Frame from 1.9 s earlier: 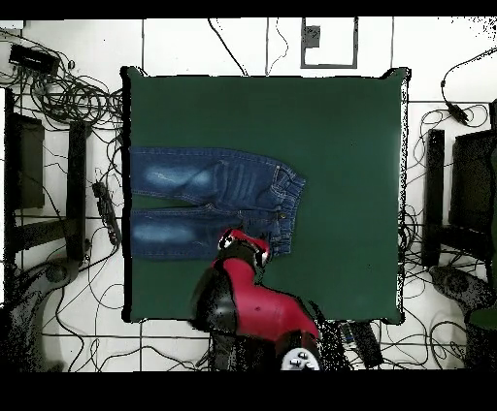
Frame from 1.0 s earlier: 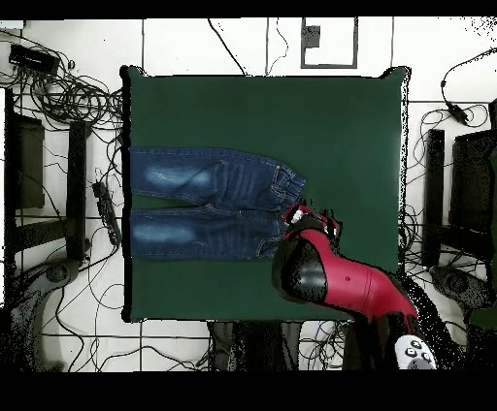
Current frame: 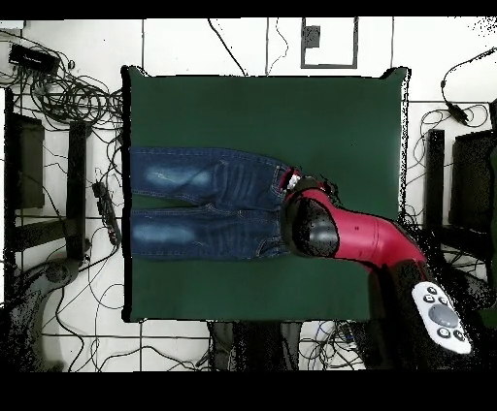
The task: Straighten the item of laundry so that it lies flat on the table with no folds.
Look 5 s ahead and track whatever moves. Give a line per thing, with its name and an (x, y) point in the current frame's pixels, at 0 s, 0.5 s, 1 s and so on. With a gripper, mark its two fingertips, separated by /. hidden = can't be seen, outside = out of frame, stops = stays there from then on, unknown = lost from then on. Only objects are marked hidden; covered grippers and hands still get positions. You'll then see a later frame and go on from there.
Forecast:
gripper: (298, 169)/(313, 175) (285, 161)/(300, 166) (266, 172)/(281, 177) (278, 186)/(293, 191) (289, 194)/(303, 199) (295, 194)/(309, 199) (287, 193)/(301, 198) (280, 195)/(294, 201) (278, 193)/(292, 198) (280, 190)/(294, 195) (287, 185)/(301, 190)

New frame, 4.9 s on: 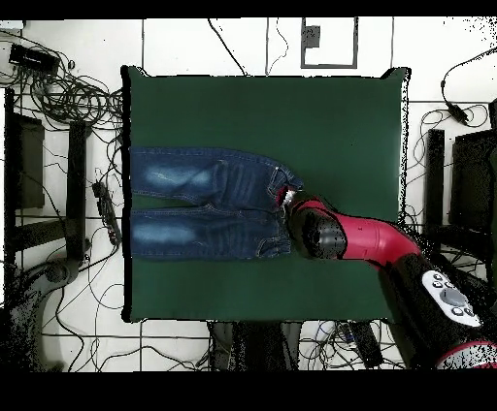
gripper: (286, 186)/(300, 191) (275, 182)/(288, 187) (254, 178)/(267, 182) (252, 179)/(265, 182) (264, 174)/(278, 176) (270, 172)/(285, 174) (276, 182)/(291, 184) (272, 197)/(287, 199) (273, 201)/(288, 202) (280, 203)/(294, 205) (281, 205)/(295, 207)

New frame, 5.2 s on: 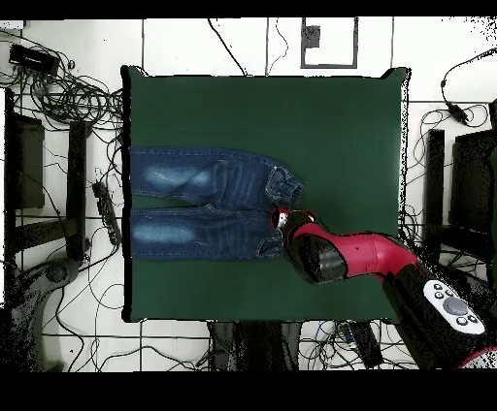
gripper: (278, 204)/(292, 206) (270, 198)/(284, 199) (272, 191)/(286, 193) (278, 184)/(292, 186) (276, 174)/(289, 176) (267, 175)/(269, 175) (264, 174)/(264, 174) (295, 179)/(295, 179) (320, 189)/(320, 189) (316, 182)/(316, 182) (319, 182)/(319, 182)

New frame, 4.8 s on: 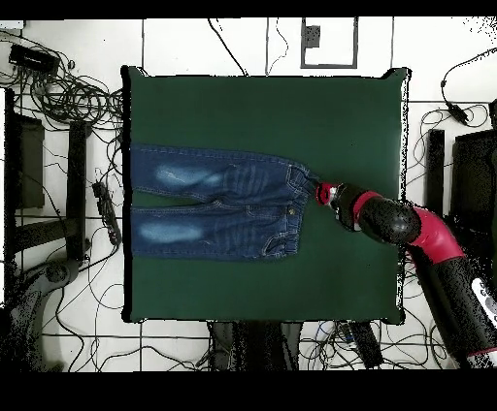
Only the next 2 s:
gripper: (317, 181)/(317, 181) (336, 176)/(336, 176) (382, 156)/(382, 156) (394, 156)/(405, 155) (391, 163)/(406, 161)

